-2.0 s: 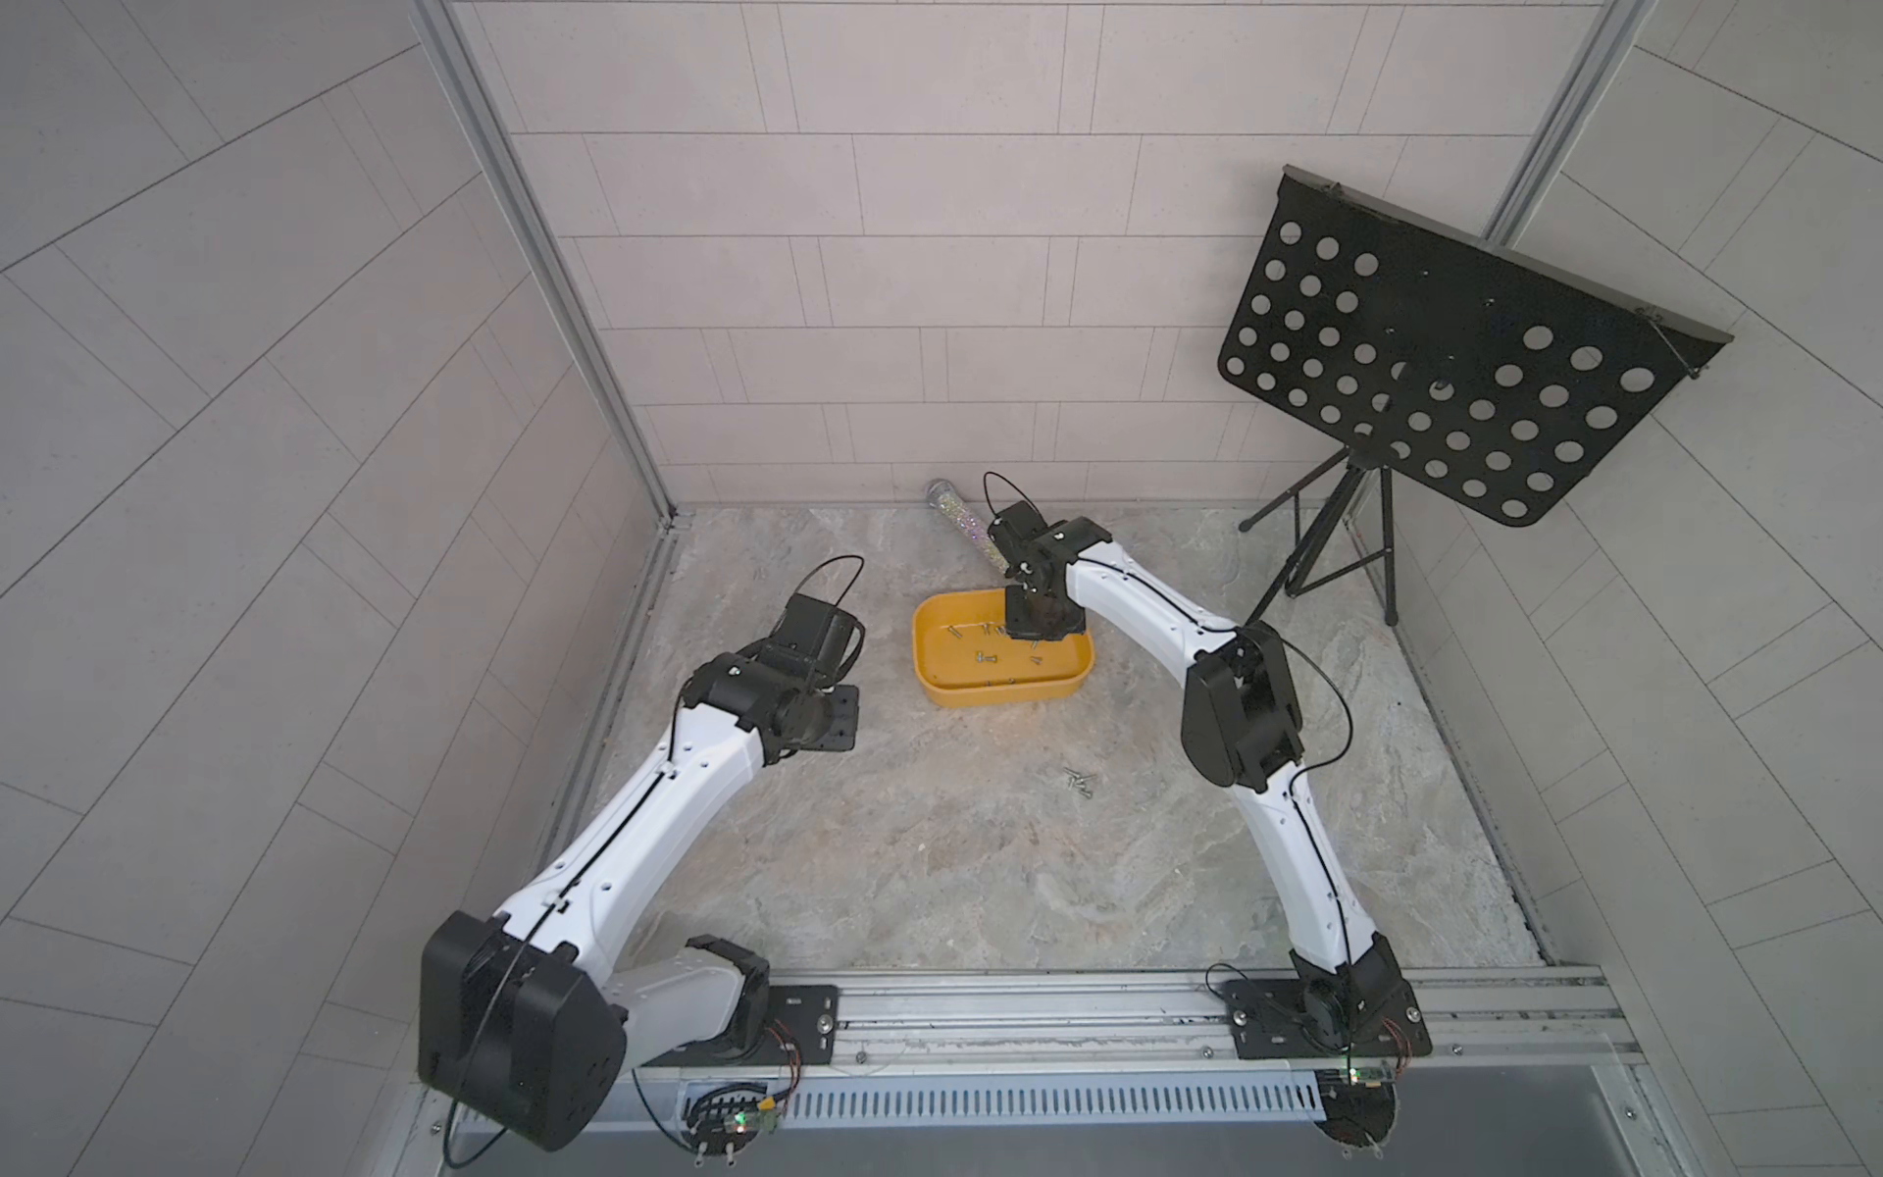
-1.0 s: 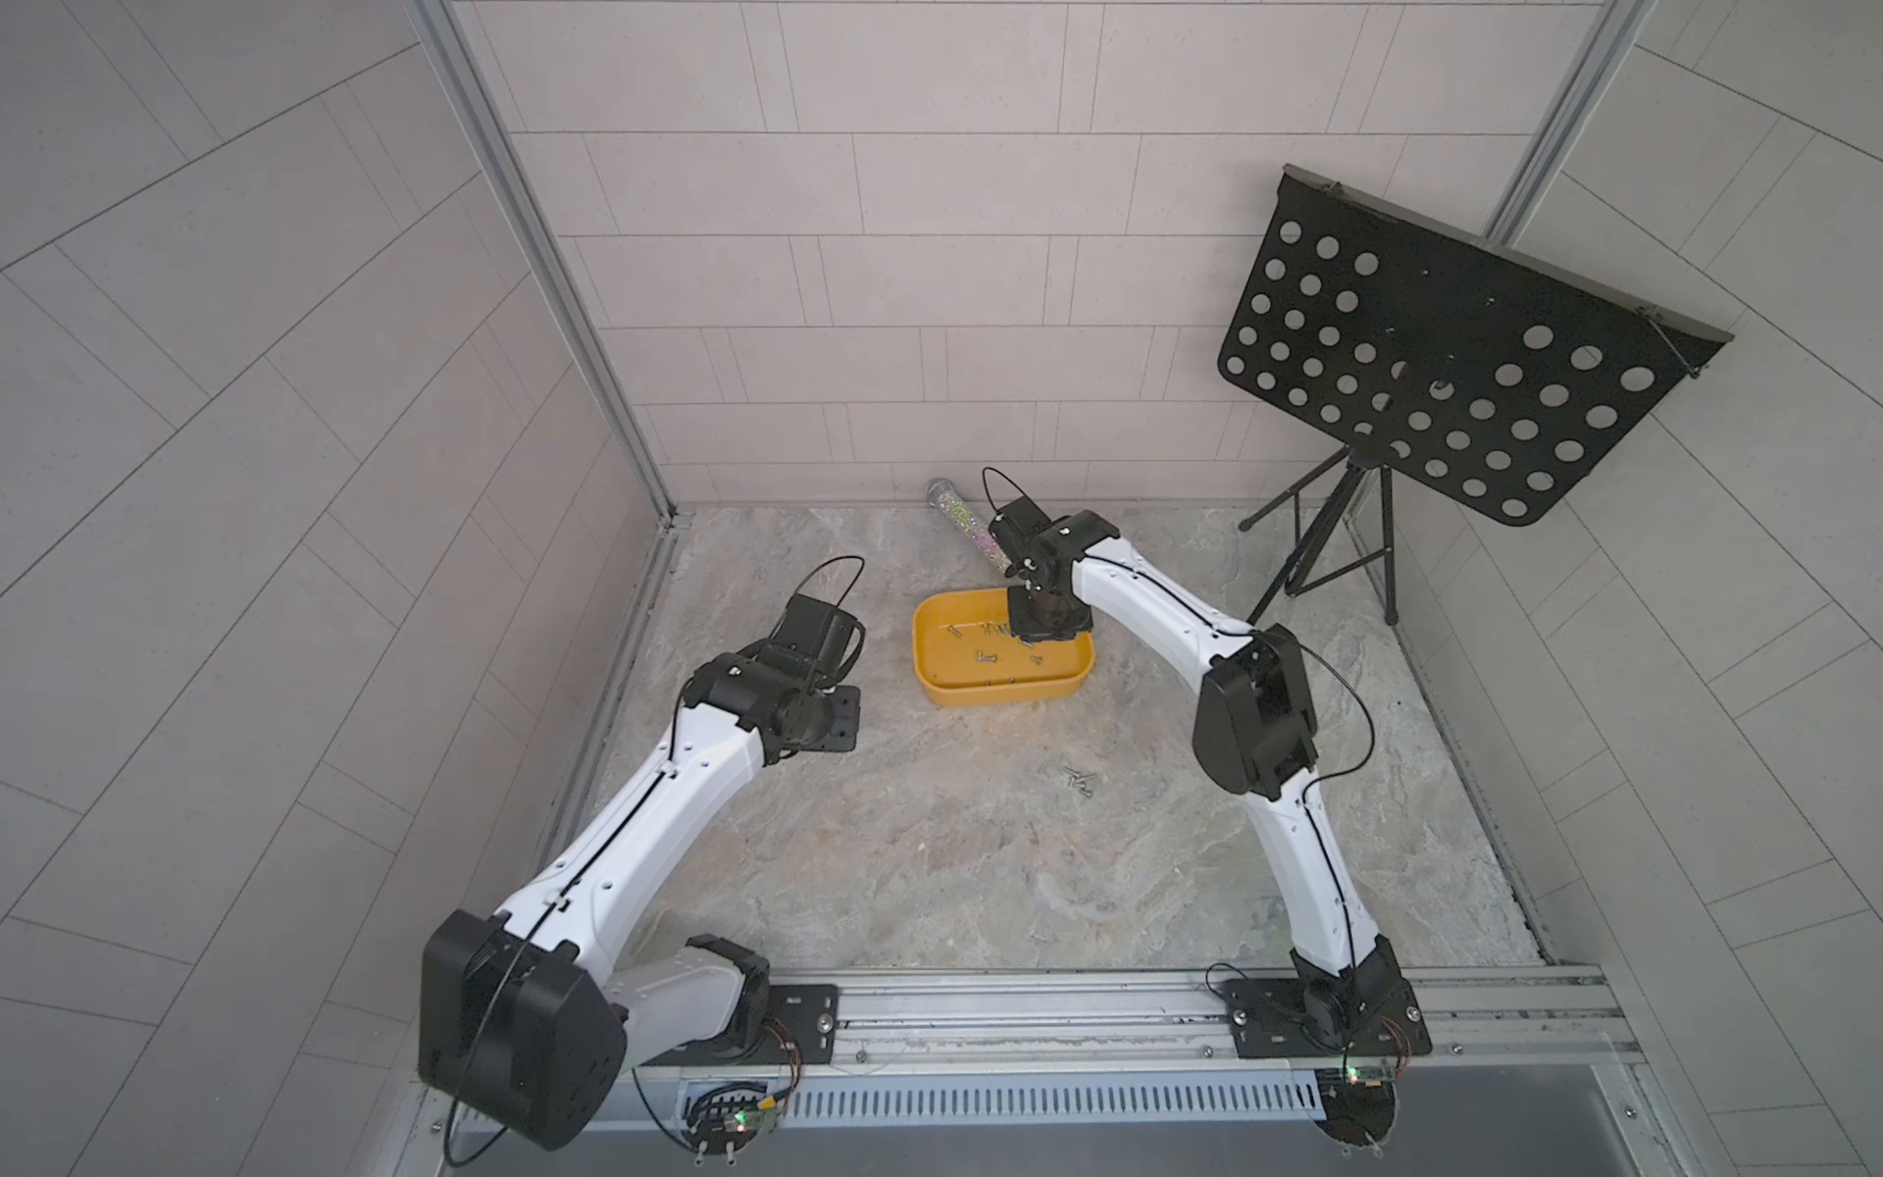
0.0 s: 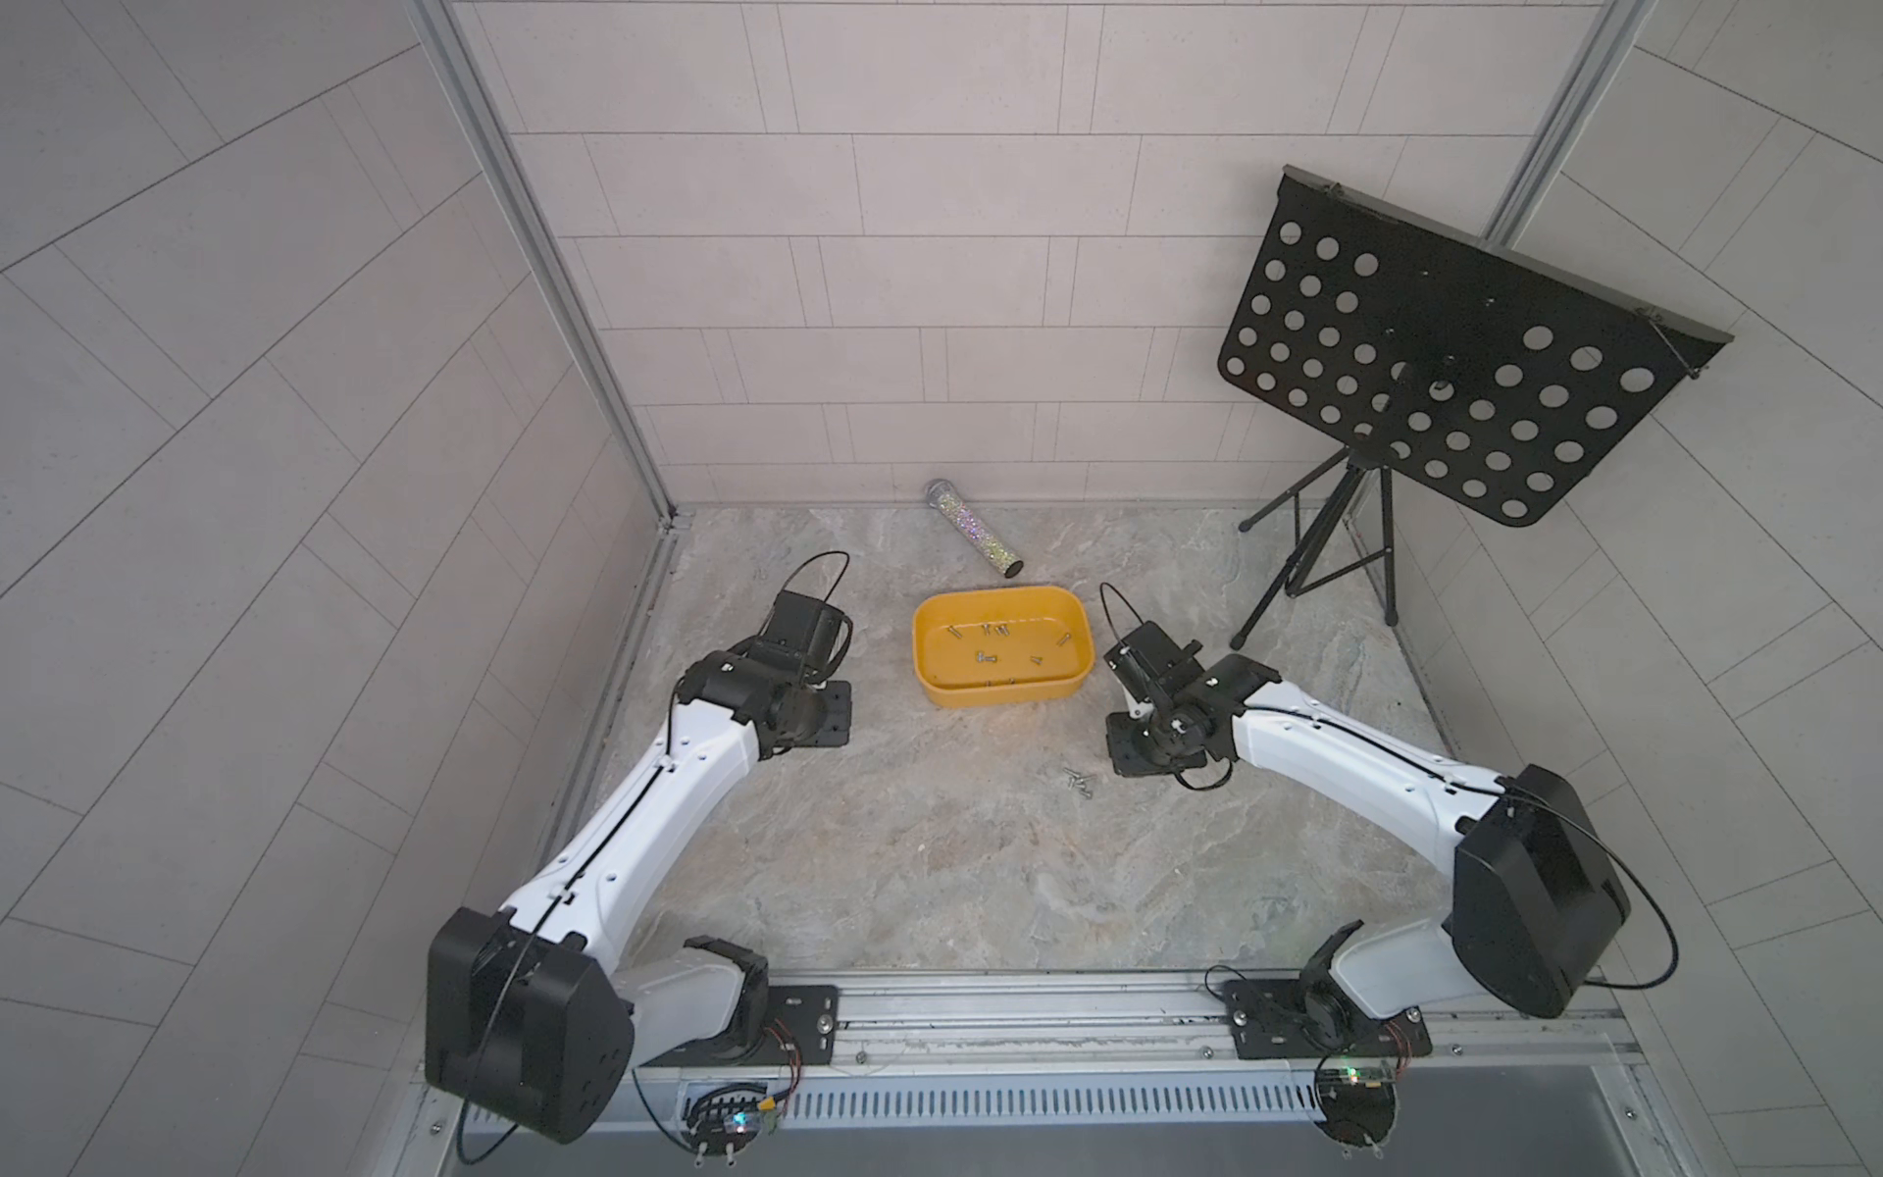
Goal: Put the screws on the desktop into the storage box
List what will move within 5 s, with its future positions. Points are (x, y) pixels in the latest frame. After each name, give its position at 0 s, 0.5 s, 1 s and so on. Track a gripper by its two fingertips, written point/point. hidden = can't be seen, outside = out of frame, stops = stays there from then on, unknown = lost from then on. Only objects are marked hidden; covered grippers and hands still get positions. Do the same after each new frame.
right gripper: (1130, 756)/(1148, 753) (1106, 780)/(1124, 774) (1100, 789)/(1118, 783) (1090, 786)/(1108, 780) (1088, 785)/(1106, 779) (1085, 783)/(1103, 777) (1082, 783)/(1100, 777) (1081, 785)/(1098, 779) stops

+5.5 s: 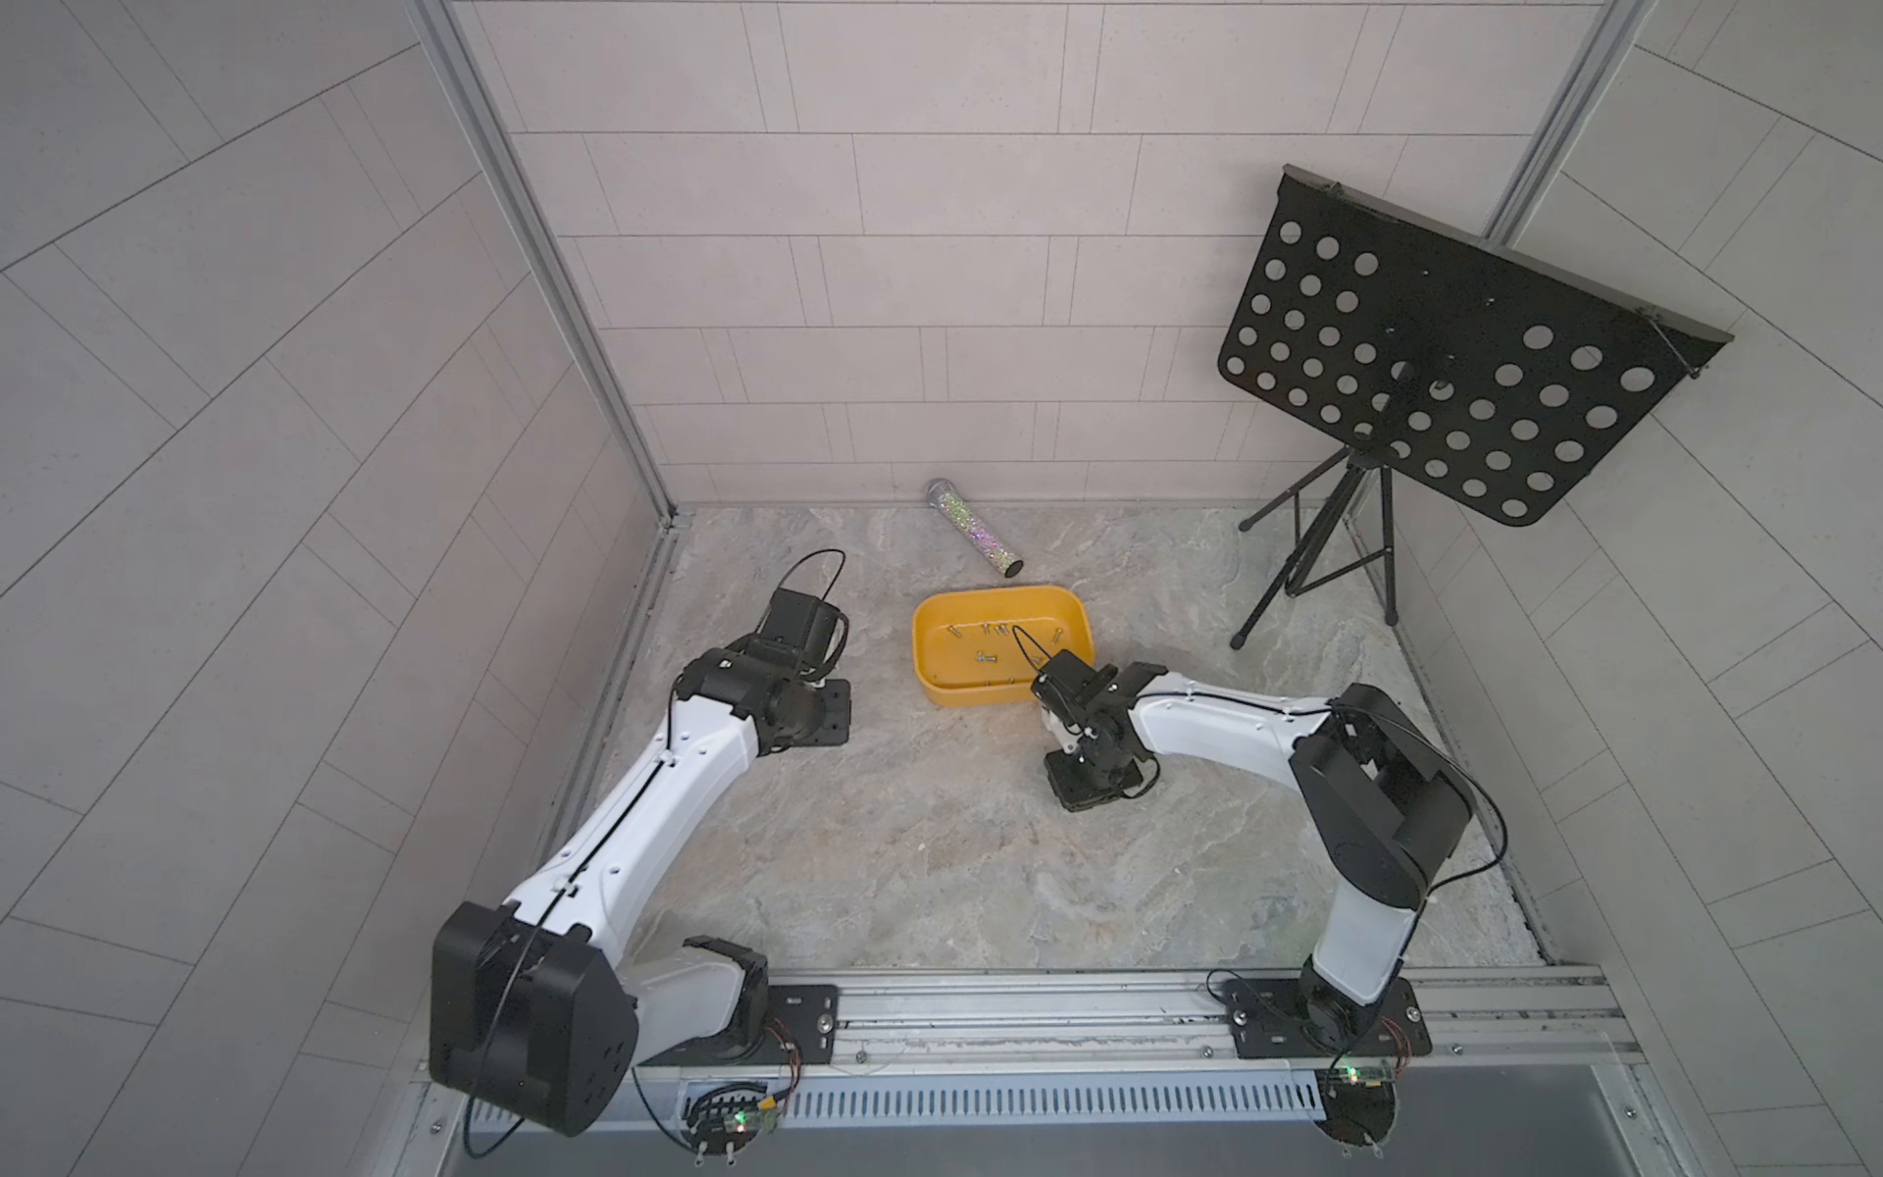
left gripper: (806, 721)/(824, 721) (806, 721)/(824, 721) (806, 721)/(824, 721) (806, 721)/(824, 721) (809, 721)/(826, 721) (809, 721)/(827, 721) (809, 721)/(827, 721) (817, 726)/(834, 726) (865, 748)/(883, 752) (956, 767)/(974, 775) (1009, 790)/(1027, 799)
right gripper: (1077, 789)/(1083, 786) (1085, 786)/(1091, 783) (1096, 763)/(1102, 760) (1047, 697)/(1053, 694) (1033, 650)/(1039, 647) (1034, 639)/(1042, 636) (1036, 634)/(1047, 631) (1065, 639)/(1082, 634) (1176, 683)/(1194, 681) (1219, 712)/(1234, 717) (1250, 718)/(1265, 724)

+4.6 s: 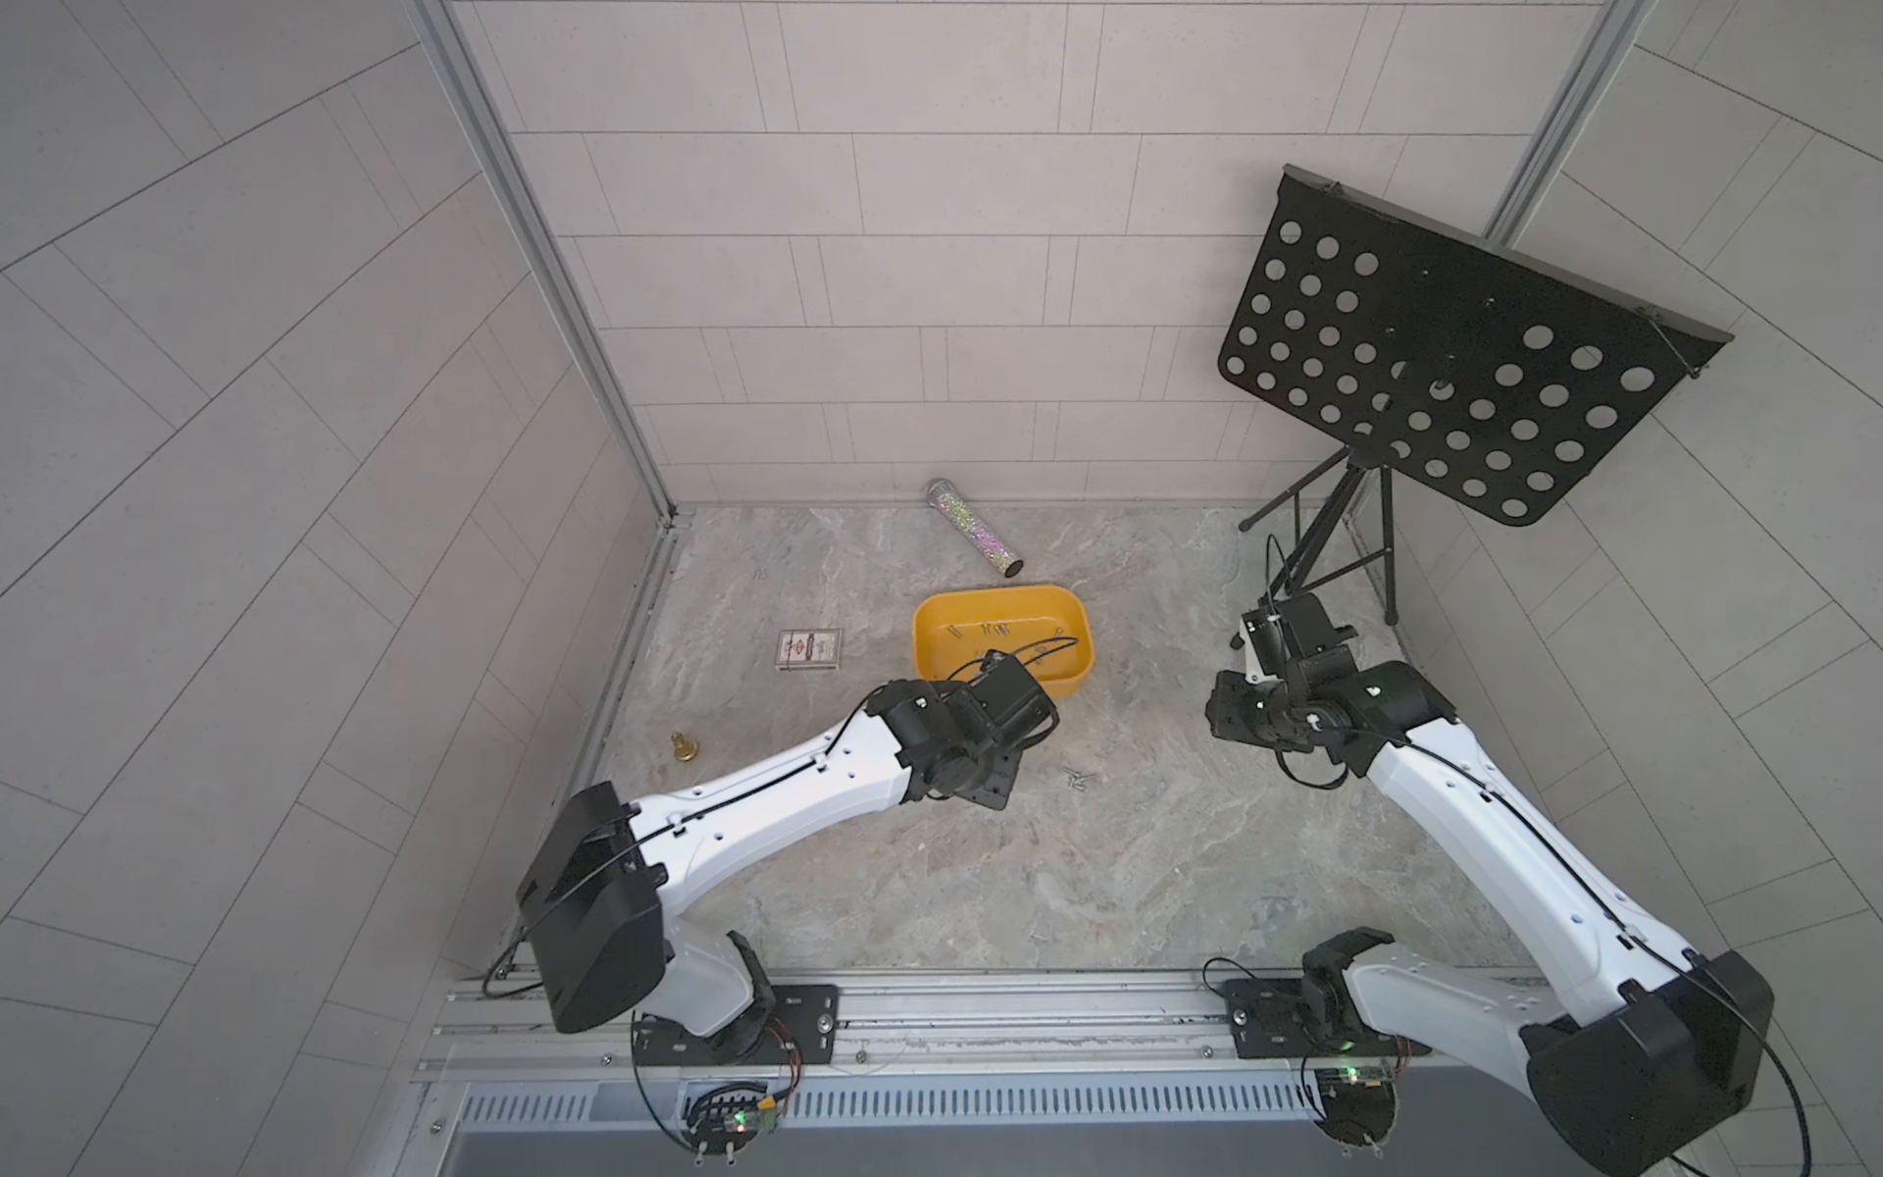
left gripper: (974, 771)/(992, 780) (1018, 794)/(1036, 803) (1059, 789)/(1077, 797) (1079, 790)/(1096, 799) (1093, 789)/(1110, 798) (1084, 778)/(1101, 786) stops

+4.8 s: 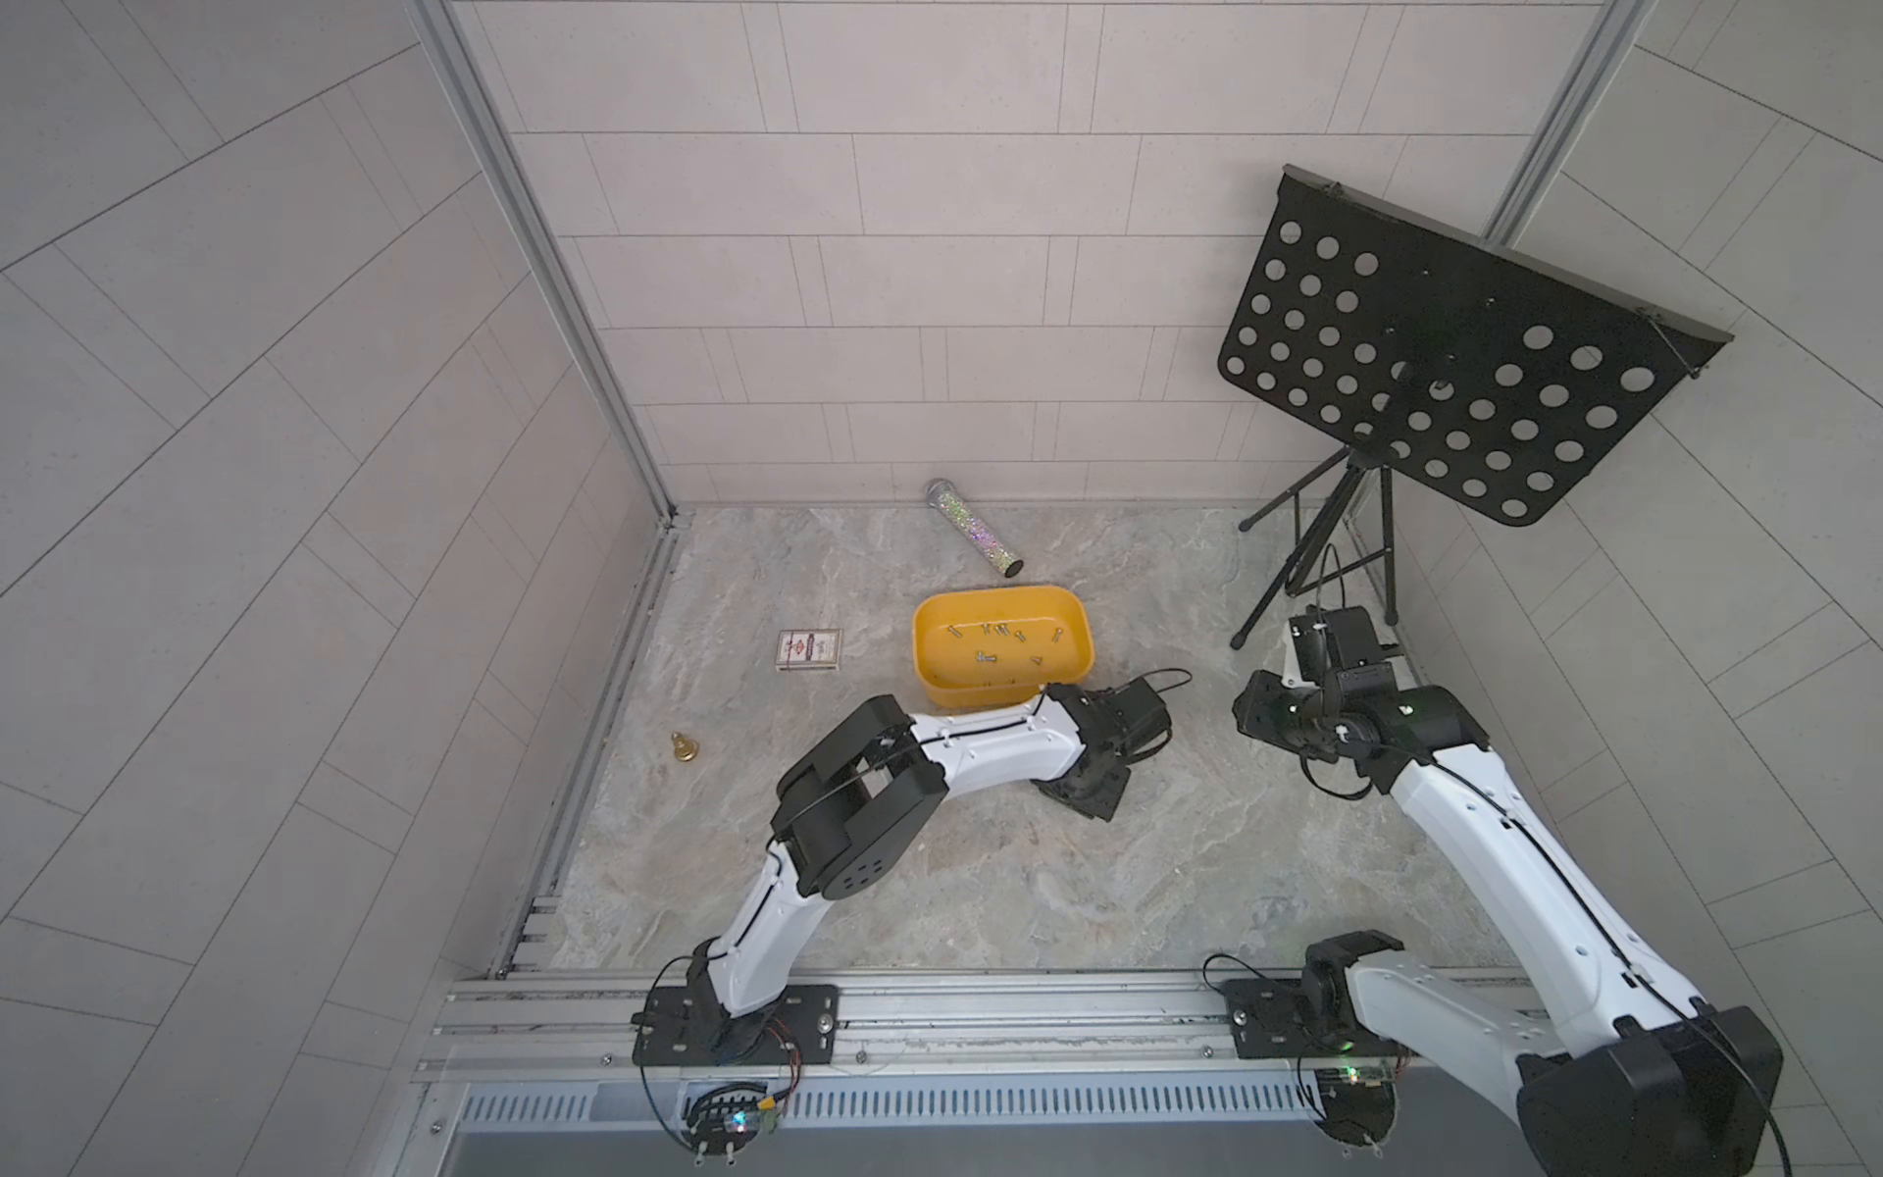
left gripper: (1089, 783)/(1095, 786) (1074, 771)/(1080, 774) (998, 688)/(1004, 691) (976, 654)/(981, 657) (964, 650)/(973, 653) (962, 641)/(978, 646) (930, 625)/(947, 631) (868, 673)/(886, 677) (817, 715)/(835, 718) stops
right gripper: (1251, 718)/(1265, 724) (1247, 715)/(1262, 721) (1233, 715)/(1247, 723) (1225, 715)/(1240, 724) (1222, 715)/(1236, 724) (1219, 715)/(1233, 724) (1191, 723)/(1206, 729) (1157, 732)/(1173, 733) (1125, 741)/(1142, 737) (1099, 750)/(1117, 746) (1073, 760)/(1091, 755)

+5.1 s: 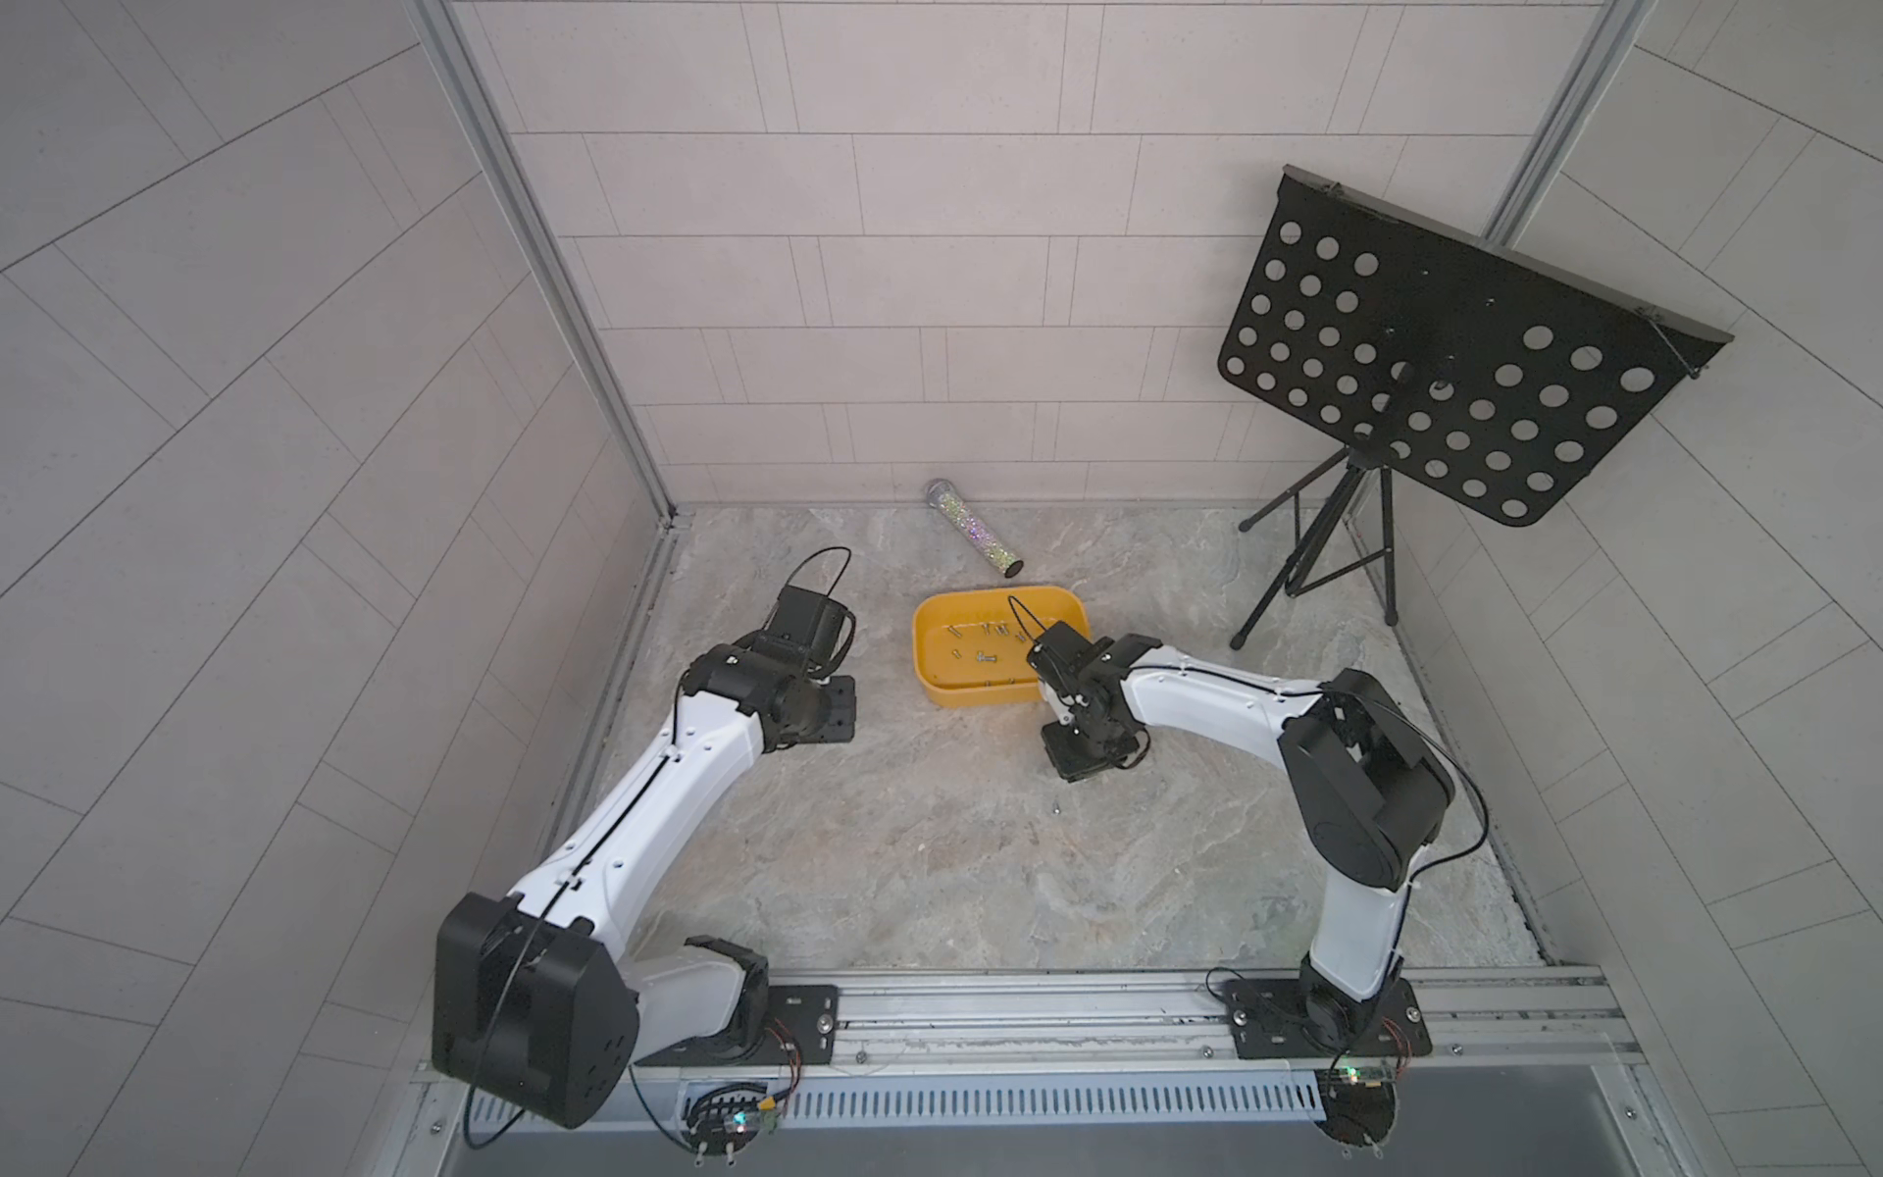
right gripper: (1068, 762)/(1086, 756) (1066, 767)/(1081, 761) (1067, 770)/(1075, 767) (1068, 765)/(1074, 762) (1056, 697)/(1062, 694) (1015, 633)/(1021, 630) (1039, 627)/(1044, 624) (1034, 632)/(1040, 629) (1026, 633)/(1041, 627) (1056, 630)/(1074, 626) (1114, 647)/(1132, 645)

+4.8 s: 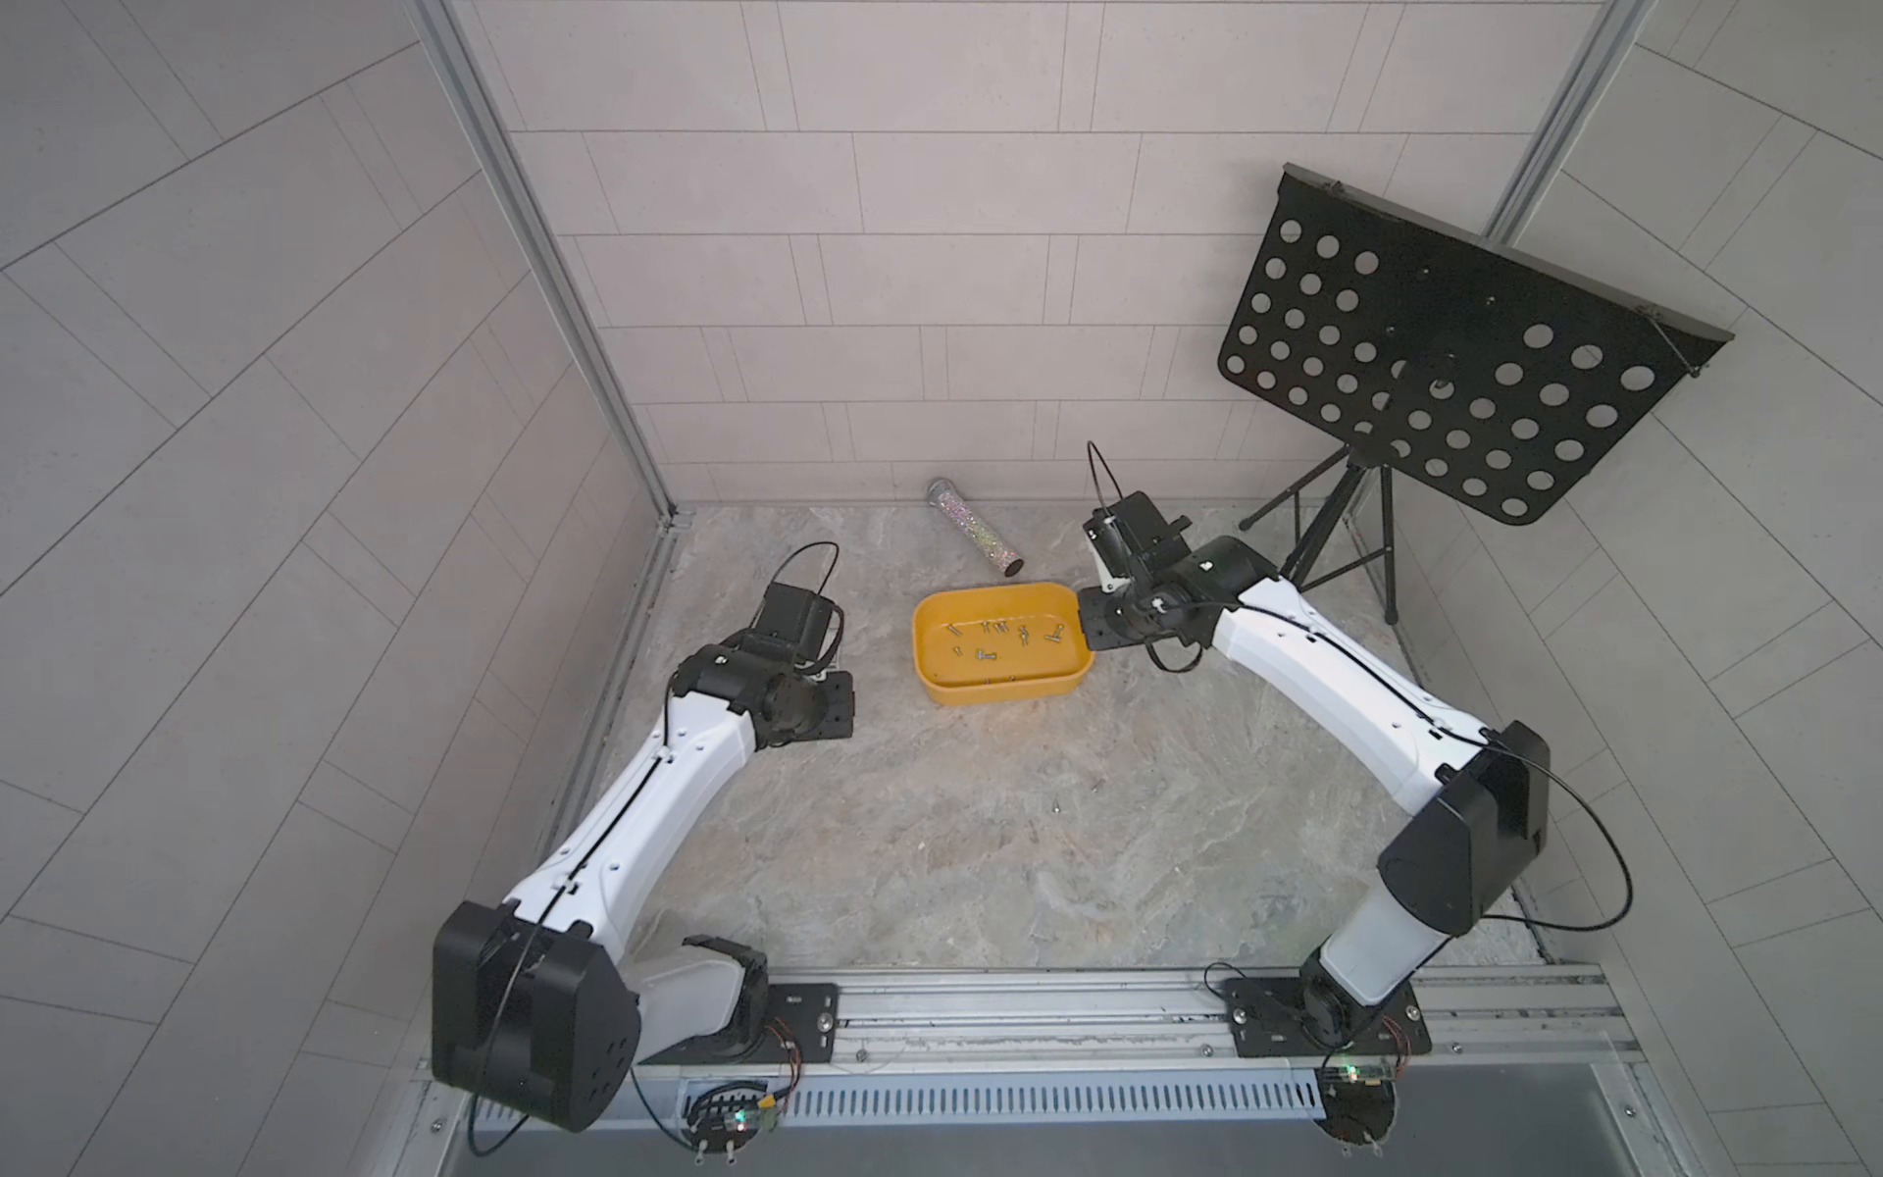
left gripper: (812, 715)/(830, 715) (867, 736)/(885, 739) (922, 756)/(939, 762) (977, 777)/(994, 786) (1030, 783)/(1048, 792) (1050, 794)/(1068, 803) (1053, 800)/(1071, 809) (1061, 800)/(1074, 806) (1071, 800)/(1077, 803) (1061, 800)/(1067, 803) (1036, 768)/(1041, 771)
right gripper: (1100, 636)/(1118, 633) (1135, 664)/(1152, 663) (1169, 692)/(1187, 693) (1203, 721)/(1221, 724) (1230, 715)/(1247, 721) stops

